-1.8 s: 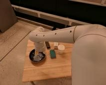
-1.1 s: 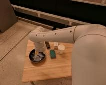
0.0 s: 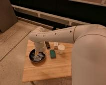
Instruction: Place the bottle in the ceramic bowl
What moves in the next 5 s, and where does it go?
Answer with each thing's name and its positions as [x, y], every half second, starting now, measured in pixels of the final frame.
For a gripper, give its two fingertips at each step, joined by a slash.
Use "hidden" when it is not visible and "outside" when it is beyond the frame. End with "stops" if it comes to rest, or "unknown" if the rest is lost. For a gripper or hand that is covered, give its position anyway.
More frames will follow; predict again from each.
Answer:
robot's right gripper: [37, 56]/[47, 55] [37, 56]/[47, 55] [37, 51]/[47, 51] [37, 51]/[47, 51] [45, 44]/[55, 45] [47, 43]/[56, 44] [49, 40]/[57, 42] [50, 37]/[58, 39] [51, 36]/[59, 37] [52, 35]/[60, 36] [53, 36]/[60, 37]

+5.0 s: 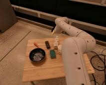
small clear bottle with white label: [56, 43] [56, 43] [56, 41] [55, 39] [51, 33] [46, 29] [42, 29] [39, 32] [34, 38] [31, 42] [31, 45]
robot's right gripper: [53, 36]/[60, 37] [52, 41]/[60, 41] [54, 44]/[59, 43] [56, 40]/[56, 40] [52, 32]/[52, 32] [46, 29]/[47, 29] [41, 31]/[42, 31] [39, 32]/[40, 32] [33, 38]/[34, 38] [31, 41]/[32, 41] [31, 44]/[32, 44]

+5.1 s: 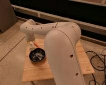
small clear bottle with white label: [31, 46] [35, 49] [36, 52] [36, 53] [36, 53] [36, 54] [36, 55] [37, 56] stops
robot's right gripper: [31, 44]/[32, 44] [35, 48]/[36, 48] [36, 51]/[37, 51] [36, 51]/[36, 51] [36, 51]/[36, 51] [36, 51]/[36, 51] [36, 56]/[37, 56] [38, 55]/[38, 54] [37, 54]/[38, 54] [35, 55]/[40, 53] [32, 56]/[42, 52]

